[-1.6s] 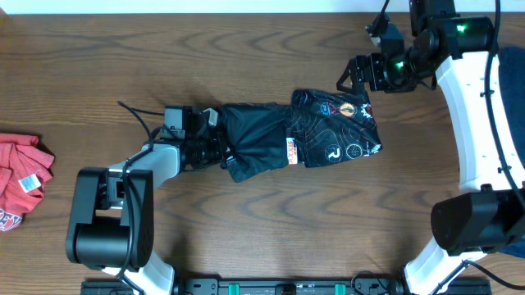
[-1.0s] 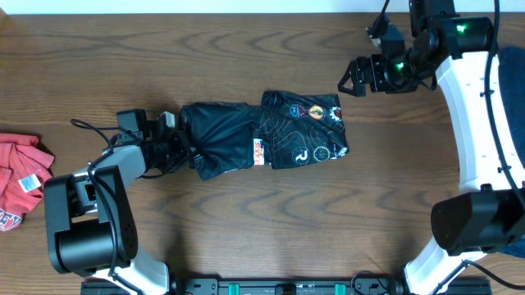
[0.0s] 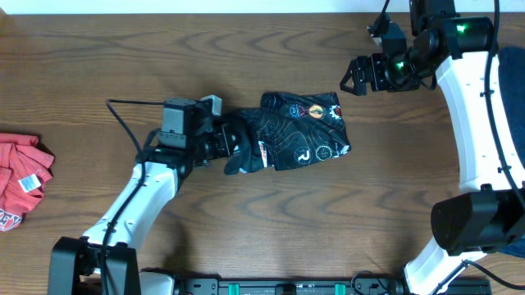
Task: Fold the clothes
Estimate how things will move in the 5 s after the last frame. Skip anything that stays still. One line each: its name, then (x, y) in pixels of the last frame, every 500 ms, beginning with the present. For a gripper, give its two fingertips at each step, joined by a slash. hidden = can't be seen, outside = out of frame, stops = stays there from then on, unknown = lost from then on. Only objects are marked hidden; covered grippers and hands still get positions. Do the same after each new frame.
black printed jersey: (291, 133) (294, 131) (296, 129) (299, 128) (304, 128) (310, 131) (293, 133) (273, 135) (253, 137) (260, 138) (278, 140)
robot's left gripper: (237, 136)/(238, 136) (239, 105)/(240, 105) (261, 111)/(262, 111) (275, 104)/(276, 104) (290, 112)/(291, 112) (289, 120)/(290, 120) (233, 125)/(234, 124) (185, 138)/(186, 137) (172, 135)/(172, 134) (222, 125)/(222, 125) (267, 129)/(281, 133)
robot's right gripper: (342, 85)/(376, 83) (343, 89)/(377, 87) (347, 93)/(380, 92) (359, 114)/(393, 118) (356, 135)/(387, 141) (367, 133)/(396, 140) (369, 132)/(398, 139) (368, 130)/(397, 138) (368, 129)/(397, 136) (368, 130)/(396, 137) (368, 136)/(392, 143)

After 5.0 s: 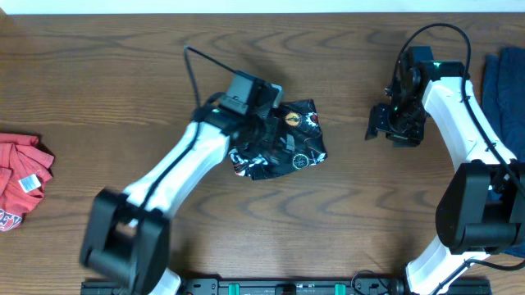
black printed jersey: (278, 140) (278, 140) (277, 140) (277, 140) (277, 140) (280, 136) (292, 120) stops
robot's left gripper: (267, 129)/(281, 133) (277, 136)/(291, 139) (235, 127)/(258, 129) (224, 126)/(252, 128) (252, 137)/(268, 139) (270, 110)/(271, 110) (279, 76)/(290, 75) (290, 101)/(305, 99) (301, 102)/(311, 101) (285, 103)/(296, 101) (267, 103)/(286, 100)

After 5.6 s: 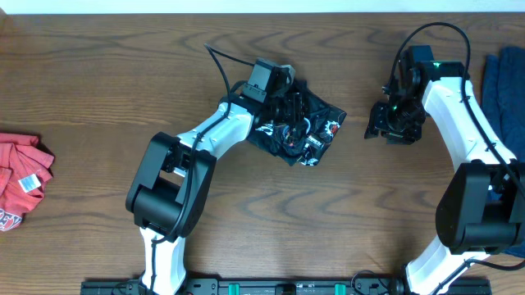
black printed jersey: (293, 120) (293, 120) (293, 120) (293, 120) (293, 120) (293, 120) (298, 121) (305, 122) (312, 123) (299, 117) (286, 111)
robot's left gripper: (290, 109)/(308, 108) (312, 101)/(331, 102) (307, 91)/(330, 93) (309, 101)/(332, 103) (308, 108)/(330, 109) (270, 68)/(304, 70) (224, 89)/(253, 85) (244, 107)/(267, 105) (274, 120)/(293, 122) (285, 121)/(286, 121) (252, 115)/(253, 115)

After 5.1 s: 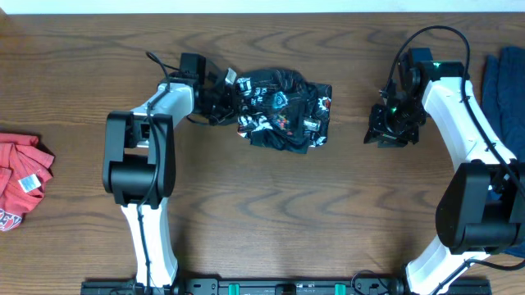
black printed jersey: (284, 110) (294, 111) (304, 111) (306, 110) (267, 86) (179, 78) (103, 98) (41, 115) (13, 121) (8, 127) (4, 134)
robot's left gripper: (248, 116)/(256, 112) (245, 112)/(265, 101) (270, 113)/(281, 110) (274, 107)/(275, 107) (249, 84)/(249, 84) (150, 58)/(151, 57) (72, 91)/(72, 91) (5, 104)/(6, 103) outside outside outside
robot's right gripper: (367, 141)/(378, 144) (366, 139)/(378, 143) (367, 139)/(377, 142) (372, 141)/(372, 141) (372, 142)/(372, 142) (372, 143)/(372, 143) (372, 146)/(372, 146) (371, 148)/(371, 148) (364, 149)/(364, 149) (360, 146)/(360, 146) (359, 146)/(359, 146)

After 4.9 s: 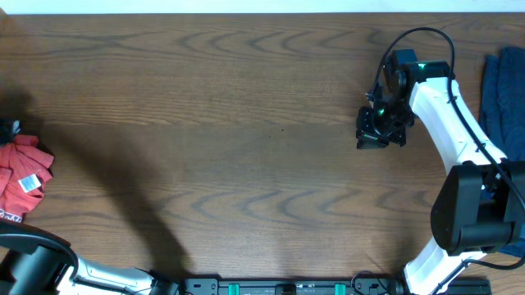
black printed jersey: (4, 131) (5, 138) (10, 140) (14, 142) stops
robot's right gripper: (359, 146)/(359, 146) (358, 148)/(358, 148) (346, 153)/(346, 153) (338, 155)/(338, 155) (338, 155)/(338, 155) (338, 156)/(338, 156) (340, 160)/(340, 160) stops

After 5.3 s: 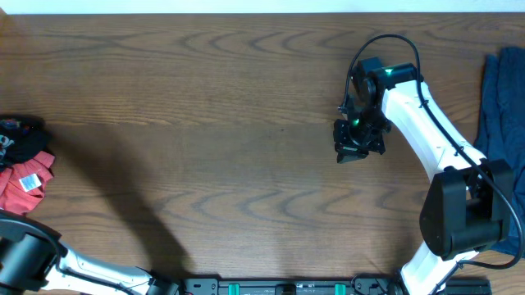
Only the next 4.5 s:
black printed jersey: (16, 140) (18, 136) (23, 128) (26, 121) stops
robot's left gripper: outside outside/(7, 125) (15, 137)/(29, 102) (22, 132)/(38, 98) (26, 129)/(50, 97) (8, 132)/(33, 103) (4, 123)/(13, 113) outside/(17, 107) (18, 109)/(44, 86) (11, 128)/(35, 107)
robot's right gripper: (339, 161)/(339, 161) (338, 161)/(338, 161) (338, 161)/(338, 161) (337, 159)/(337, 159) (337, 159)/(337, 159) (335, 158)/(335, 158) (327, 160)/(327, 160) (321, 156)/(321, 156) (326, 155)/(326, 155) (315, 156)/(315, 156)

